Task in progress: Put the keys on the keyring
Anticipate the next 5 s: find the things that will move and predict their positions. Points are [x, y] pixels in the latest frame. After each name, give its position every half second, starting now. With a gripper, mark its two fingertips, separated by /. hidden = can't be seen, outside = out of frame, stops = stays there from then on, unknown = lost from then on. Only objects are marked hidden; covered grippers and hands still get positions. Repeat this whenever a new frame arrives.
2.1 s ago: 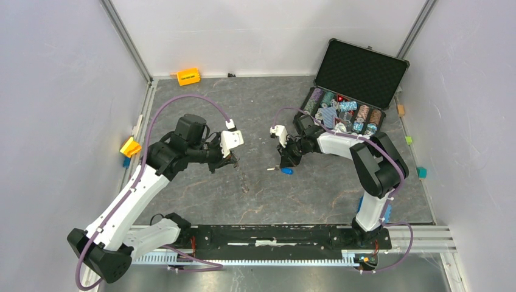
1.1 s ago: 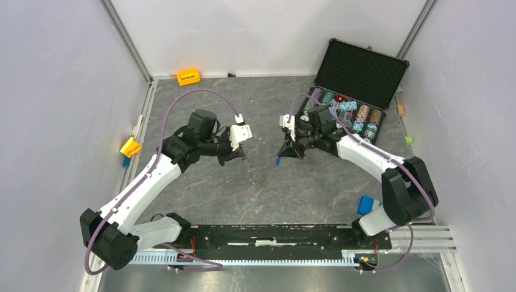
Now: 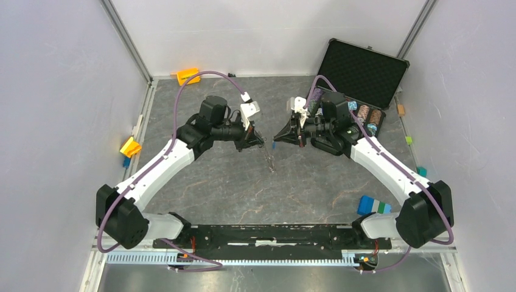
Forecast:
key with blue tag: [273, 144] [273, 145] [273, 146] [270, 149] [270, 151] [269, 153] stops
robot's left gripper: [264, 142]/[264, 142] [265, 141]/[265, 141] [264, 143]/[264, 143] [266, 147]/[266, 147] [265, 150]/[265, 150] stops
robot's right gripper: [274, 138]/[274, 138] [274, 140]/[274, 140] [273, 138]/[273, 138] [269, 143]/[269, 143] [268, 145]/[268, 145] [268, 147]/[268, 147] stops

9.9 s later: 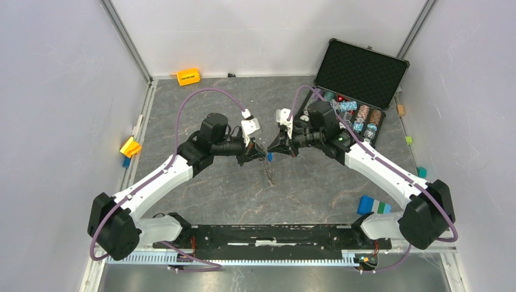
robot's right gripper: [268, 148]/[268, 148] [268, 148]/[268, 148] [269, 148]/[269, 148] [269, 148]/[269, 148] [269, 147]/[269, 147] [269, 147]/[269, 147] [269, 148]/[269, 148] [269, 148]/[269, 148] [268, 150]/[268, 150] [268, 154]/[268, 151] [271, 161]/[270, 153]

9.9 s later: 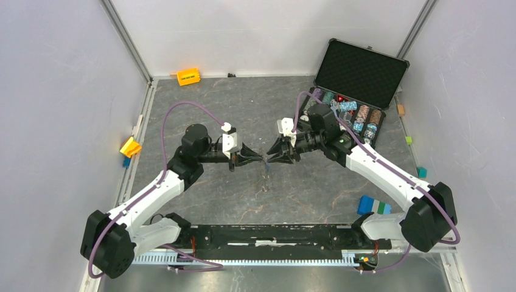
robot's right gripper: [268, 160]/[267, 154] [267, 159]/[266, 156] [266, 159]/[265, 157] [265, 158]/[265, 158] [264, 157]/[264, 157] [265, 154]/[265, 154] [265, 157]/[265, 157] [264, 164]/[264, 164] stops

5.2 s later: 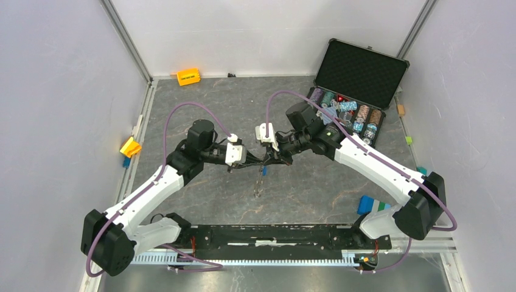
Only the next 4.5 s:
large metal keyring: [260, 179] [260, 177] [260, 177] [261, 176] [264, 173] [269, 170] [266, 172] [263, 172] [261, 170] [264, 173]
robot's left gripper: [262, 162]/[262, 163] [262, 163]/[262, 163] [262, 164]/[262, 164] [262, 163]/[262, 163] [264, 159]/[264, 159] [264, 154]/[264, 154] stops
robot's right gripper: [263, 163]/[263, 163] [263, 163]/[263, 163] [263, 163]/[263, 163] [264, 163]/[264, 163] [269, 160]/[268, 150] [269, 158]/[269, 149] [268, 157]/[268, 157] [268, 159]/[268, 159] [267, 161]/[267, 157] [268, 161]/[267, 155]

